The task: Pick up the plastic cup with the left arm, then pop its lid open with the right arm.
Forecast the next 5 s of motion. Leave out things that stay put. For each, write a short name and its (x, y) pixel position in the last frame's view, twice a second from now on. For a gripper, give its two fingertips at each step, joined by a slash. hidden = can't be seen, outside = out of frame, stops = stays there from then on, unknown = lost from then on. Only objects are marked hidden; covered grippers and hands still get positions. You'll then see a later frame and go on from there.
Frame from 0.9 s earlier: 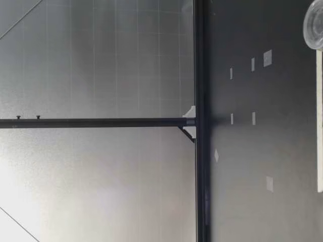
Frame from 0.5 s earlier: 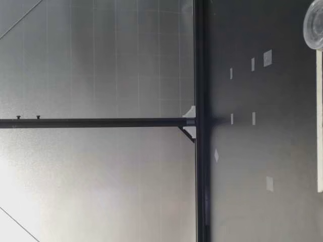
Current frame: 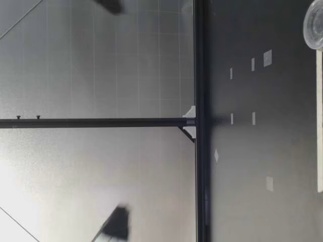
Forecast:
translucent plastic cup: (320, 25) (320, 25) (320, 25) (320, 25) (320, 25) (319, 20) (308, 23) (291, 32) (258, 43) (160, 68) (94, 80)
clear plastic lid: (317, 24) (317, 24) (317, 24) (317, 24) (317, 24) (315, 17) (304, 18) (286, 24) (252, 35) (148, 63) (77, 78)
left gripper: (124, 207)/(120, 205) (238, 132)/(232, 130) (276, 98)/(272, 97) (314, 65)/(313, 64) (322, 39)/(313, 49) (322, 27)/(312, 39) (317, 24)/(305, 35) (308, 27)/(292, 35) (278, 34)/(263, 40) (169, 56)/(164, 63) (98, 64)/(100, 72)
right gripper: (120, 12)/(116, 13) (218, 11)/(211, 16) (259, 6)/(250, 11) (300, 1)/(289, 6) (314, 0)/(303, 3) outside outside outside outside outside (103, 53)/(45, 37)

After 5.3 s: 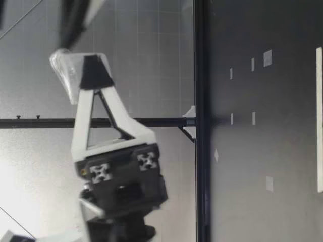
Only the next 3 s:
translucent plastic cup: (84, 76) (114, 73) (143, 71) (143, 70) (145, 70) (148, 68) (146, 67)
clear plastic lid: (64, 76) (87, 120) (111, 164) (111, 163) (114, 162) (115, 160) (114, 159)
left gripper: (91, 55)/(92, 65) (120, 55)/(120, 65) (150, 54)/(147, 65) (150, 53)/(147, 64) (153, 53)/(150, 63) (155, 51)/(152, 61) (154, 50)/(151, 60)
right gripper: (64, 48)/(0, 29) (74, 31)/(40, 20) (85, 13)/(81, 12) (91, 11)/(87, 10) (98, 7)/(94, 6) (101, 6)/(97, 6) (101, 7)/(97, 6)

